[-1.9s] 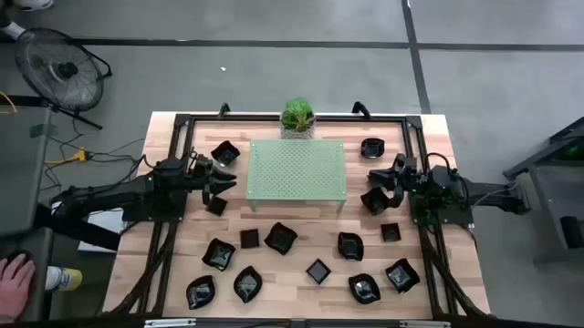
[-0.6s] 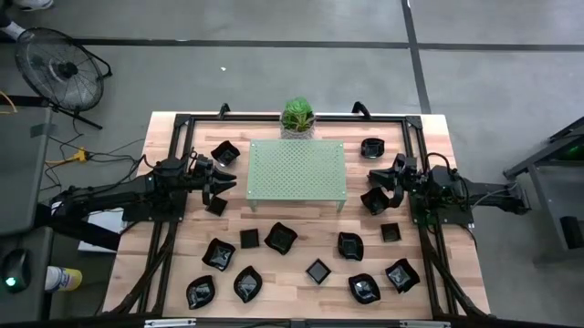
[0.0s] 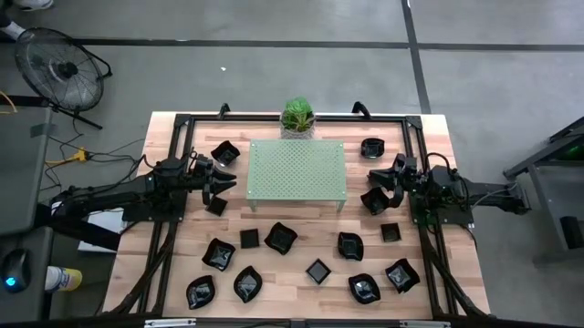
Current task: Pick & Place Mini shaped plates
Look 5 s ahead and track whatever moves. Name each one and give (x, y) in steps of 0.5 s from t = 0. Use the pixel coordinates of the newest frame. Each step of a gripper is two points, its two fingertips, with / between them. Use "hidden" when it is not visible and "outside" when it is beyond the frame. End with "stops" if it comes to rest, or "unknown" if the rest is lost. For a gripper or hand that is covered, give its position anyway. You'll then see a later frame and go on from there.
robot's right gripper: (369, 172)/(369, 172) (369, 172)/(369, 172) (369, 172)/(369, 172) (369, 172)/(369, 172) (380, 168)/(380, 168) (399, 173)/(399, 172) (393, 191)/(399, 189) (385, 196)/(392, 192) (381, 197)/(387, 192) stops

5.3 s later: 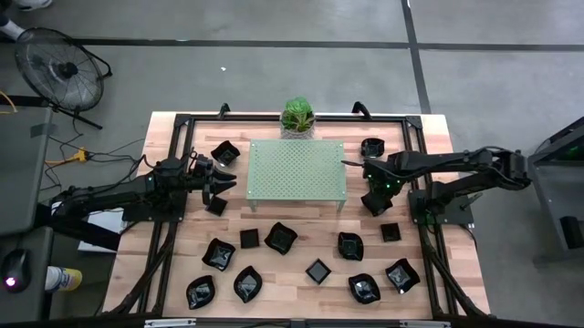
black leaf-shaped mini plate: (376, 202) (375, 202) (373, 193) (361, 172) (338, 158) (327, 153) stops
robot's right gripper: (383, 195)/(383, 195) (384, 195)/(384, 195) (383, 188)/(383, 188) (372, 168)/(372, 168) (344, 154)/(344, 154) (336, 151)/(336, 151) (336, 151)/(336, 151) (335, 150)/(337, 150) (358, 155)/(361, 155) (377, 163)/(382, 163) (368, 160)/(372, 154)

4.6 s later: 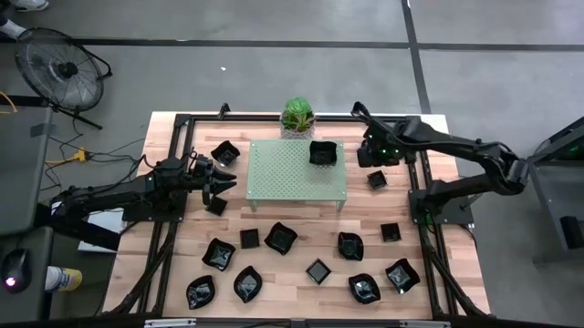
black rounded mini plate: hidden hidden (372, 148) (372, 148) (372, 148) (372, 148) (372, 147) (373, 142) (375, 138) (358, 144) (333, 153)
robot's right gripper: (374, 164)/(379, 163) (369, 161)/(372, 155) (372, 165)/(371, 158) (371, 162)/(371, 154) (370, 160)/(370, 153) (370, 158)/(370, 156) (372, 155)/(372, 155) (374, 146)/(374, 146) (375, 141)/(375, 141) (359, 150)/(359, 150) (337, 162)/(337, 162)

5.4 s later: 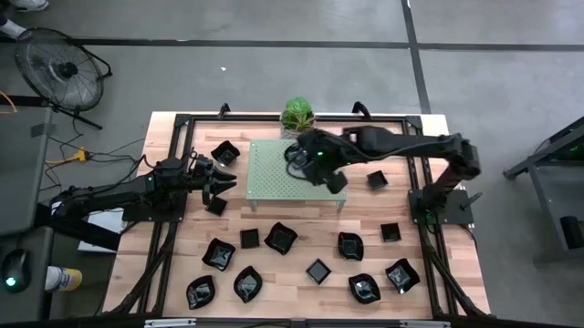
black rounded mini plate: (298, 158) (294, 164) (289, 171) stops
robot's right gripper: (306, 165)/(306, 165) (299, 180)/(299, 180) (296, 181)/(296, 181) (294, 183)/(294, 183) (296, 179)/(296, 179) (298, 182)/(297, 180) (306, 175)/(303, 168) (347, 176)/(347, 167) (369, 187)/(373, 182) (381, 188)/(387, 184) (369, 190)/(374, 186)

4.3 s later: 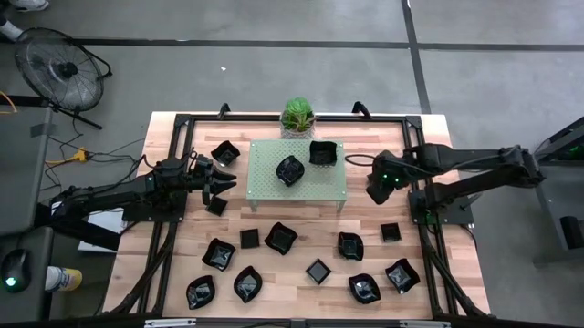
black leaf-shaped mini plate: (323, 153) (322, 151) (320, 149) (310, 151) stops
robot's right gripper: (378, 186)/(384, 182) (370, 193)/(376, 189) (369, 187)/(374, 183) (368, 186)/(374, 183) (382, 185)/(389, 183) (384, 181)/(391, 180) (380, 176)/(387, 176) (368, 172)/(374, 172) (366, 178)/(372, 177) (375, 178)/(381, 177) (384, 177)/(390, 177)

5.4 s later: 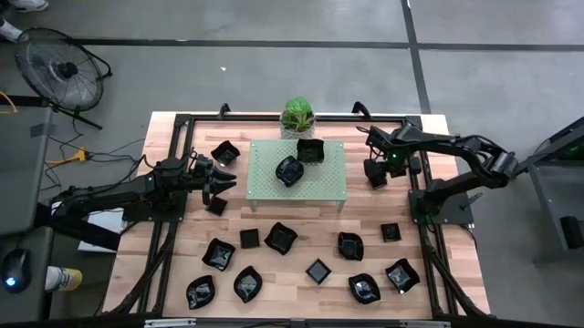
black square mini plate: (377, 179) (377, 179) (377, 179) (378, 177) (379, 174) (379, 171) (372, 170) (360, 169) (348, 168) (340, 172) (333, 177)
robot's right gripper: (385, 178)/(391, 177) (382, 179)/(389, 178) (383, 178)/(386, 178) (384, 177)/(384, 177) (386, 174)/(386, 174) (386, 171)/(386, 171) (383, 167)/(383, 167) (366, 165)/(366, 165) (354, 165)/(354, 165) (347, 168)/(347, 168) (337, 175)/(337, 175)

